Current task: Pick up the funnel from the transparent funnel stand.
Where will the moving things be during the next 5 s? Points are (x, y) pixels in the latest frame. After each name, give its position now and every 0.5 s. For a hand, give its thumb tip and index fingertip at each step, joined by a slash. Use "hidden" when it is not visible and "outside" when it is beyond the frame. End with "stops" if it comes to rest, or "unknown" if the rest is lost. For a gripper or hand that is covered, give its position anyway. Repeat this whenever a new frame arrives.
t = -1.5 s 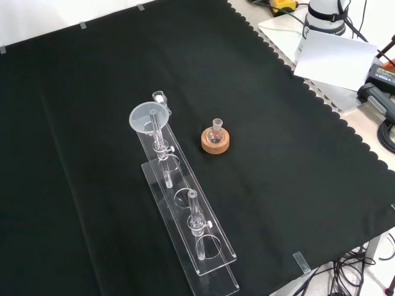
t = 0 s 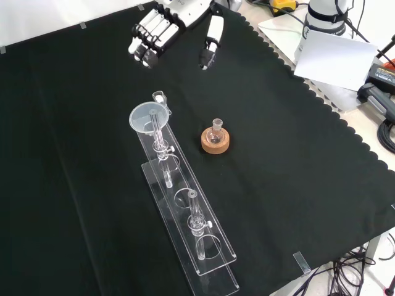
translucent plastic funnel: (149, 121) (149, 121) (149, 121) (149, 121) (150, 121) (150, 121) (150, 120) (151, 119) (155, 117) (159, 116) (160, 117)
glass tube with stopcock: (161, 149) (161, 149) (161, 149) (161, 149) (161, 149) (161, 149) (161, 149) (163, 148) (168, 147) stops
five-fingered robot hand: (203, 68)/(150, 66) (189, 85)/(134, 83) (184, 98)/(129, 99) (182, 108)/(129, 112) (180, 117)/(128, 122) (176, 122)/(124, 128) (174, 123)/(122, 128) (173, 121)/(122, 125) (174, 114)/(127, 118) (173, 109)/(131, 112) (177, 103)/(129, 105)

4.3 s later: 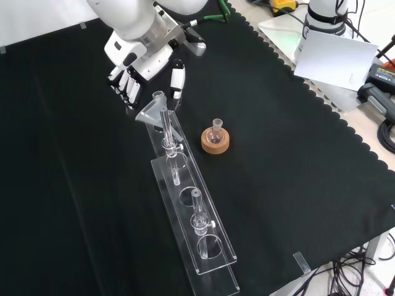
translucent plastic funnel: (158, 115) (160, 117) (161, 118) (161, 118) (162, 117) (166, 116) (170, 114) (170, 103) (169, 88) (172, 75) (179, 63)
five-fingered robot hand: (174, 110)/(130, 114) (172, 107)/(132, 109) (184, 96)/(125, 99) (186, 109)/(128, 113) (188, 120)/(132, 125) (192, 120)/(138, 125) (196, 121)/(144, 124) (196, 109)/(144, 110) (196, 93)/(142, 93) (199, 80)/(144, 78) (207, 69)/(151, 69)

